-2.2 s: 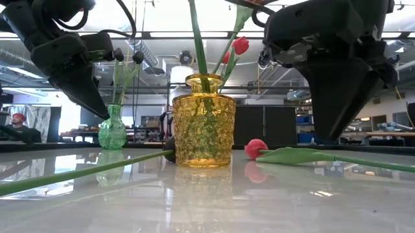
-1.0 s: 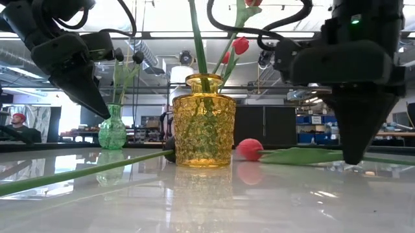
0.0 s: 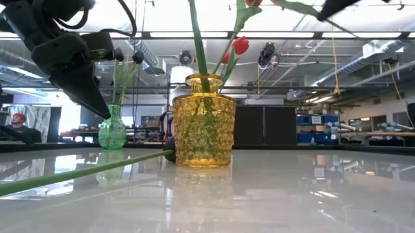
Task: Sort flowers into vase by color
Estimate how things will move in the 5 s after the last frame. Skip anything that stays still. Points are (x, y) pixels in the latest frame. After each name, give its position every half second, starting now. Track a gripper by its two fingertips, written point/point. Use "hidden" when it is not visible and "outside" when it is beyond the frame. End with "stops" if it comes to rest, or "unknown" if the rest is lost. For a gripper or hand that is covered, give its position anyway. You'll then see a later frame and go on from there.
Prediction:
red tulip: (310, 11) (305, 15) (286, 18) (263, 21) (245, 22) (234, 21) (223, 20) (215, 19) (210, 25) stops
robot's right gripper: (324, 22)/(324, 22) (299, 1)/(299, 2) outside outside outside (225, 3)/(225, 3) (220, 6)/(221, 6) (216, 13)/(216, 13) (209, 25)/(209, 25) stops

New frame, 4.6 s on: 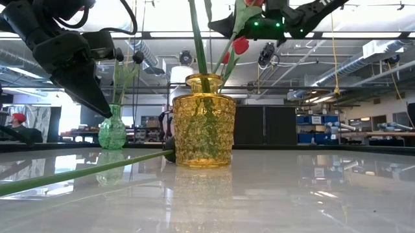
red tulip: (209, 26) (210, 27) (209, 25) (210, 29) (211, 27) (214, 23) (216, 22) (213, 31) (210, 37) (214, 38) (213, 40)
robot's right gripper: (209, 24)/(209, 24) (210, 25)/(210, 26) (209, 26)/(209, 26) (209, 31)/(209, 31) (210, 25)/(210, 25) (212, 4)/(212, 5) (216, 14)/(216, 14) (208, 36)/(208, 36) (208, 43)/(208, 44) (213, 41)/(213, 41) (212, 47)/(212, 47)

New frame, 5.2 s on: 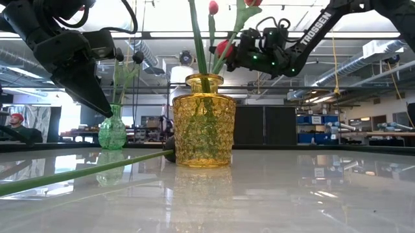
red tulip: (211, 40) (209, 49) (211, 46) (210, 45) (208, 46) (204, 51) (203, 57) (202, 64) (201, 70) stops
robot's right gripper: (211, 47)/(211, 47) (207, 56)/(207, 56) (208, 53)/(208, 53) (208, 51)/(208, 51) (206, 53)/(206, 53) (203, 60)/(203, 60) (202, 64)/(202, 64) (202, 72)/(202, 72) (202, 78)/(202, 78) (202, 82)/(202, 82) (203, 81)/(203, 82)

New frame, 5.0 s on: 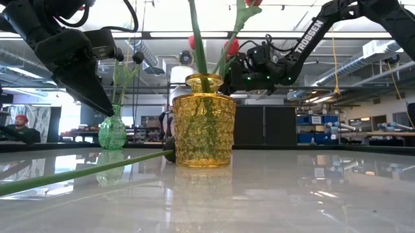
robot's left gripper: (112, 115)/(110, 109) (112, 115)/(110, 109) (112, 115)/(110, 109) (112, 115)/(110, 109) (112, 115)/(110, 109) (112, 115)/(110, 109) (112, 115)/(110, 109) (112, 115)/(110, 109) (112, 115)/(110, 109) (119, 109)/(120, 99) (134, 93)/(138, 75)
robot's right gripper: (203, 81)/(203, 82) (203, 81)/(203, 82) (207, 80)/(206, 84) (213, 76)/(210, 81) (222, 80)/(220, 85) (234, 85)/(231, 90) (241, 84)/(240, 89) (261, 55)/(263, 60) (276, 10)/(278, 19) (278, 10)/(279, 22) (279, 48)/(280, 61)

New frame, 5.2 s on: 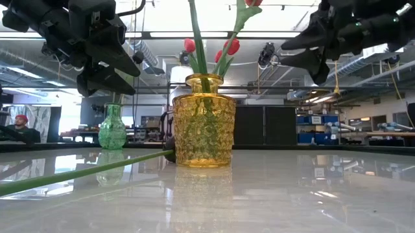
black tulip: (99, 168) (99, 168) (99, 168) (99, 168) (99, 168) (99, 168) (99, 169) (99, 170) (99, 171) (98, 172) (85, 168)
robot's left gripper: (134, 93)/(138, 75) (128, 94)/(133, 71) (89, 114)/(94, 89) (79, 104)/(89, 87) (15, 149)/(34, 134) (27, 142)/(59, 116) (40, 151)/(73, 136) (50, 180)/(90, 169) (58, 182)/(99, 174) (57, 181)/(96, 177) (25, 174)/(57, 179)
robot's right gripper: (282, 49)/(281, 63) (284, 45)/(281, 60) (284, 46)/(282, 60) (284, 45)/(281, 60) (284, 45)/(281, 60) (283, 45)/(281, 59) (283, 44)/(281, 59) (282, 40)/(280, 55) stops

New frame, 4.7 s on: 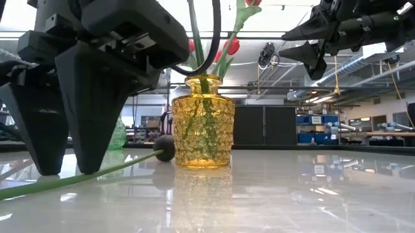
black tulip: (97, 173) (77, 165) (77, 165) (77, 165) (82, 163) (89, 161) (94, 154) (89, 128) (79, 93) (88, 47) (116, 24)
robot's left gripper: (50, 181)/(87, 179) (21, 150)/(51, 155) (65, 144)/(101, 144) (67, 163)/(103, 168) (67, 171)/(89, 175) (69, 174)/(84, 176) (69, 173)/(73, 174) (55, 144)/(57, 145) (46, 104)/(47, 105) (68, 48)/(69, 48) (130, 23)/(130, 23)
robot's right gripper: (282, 39)/(280, 54) (282, 38)/(279, 54) (281, 37)/(279, 52) (281, 35)/(278, 50) (281, 33)/(278, 49) (281, 33)/(278, 48) stops

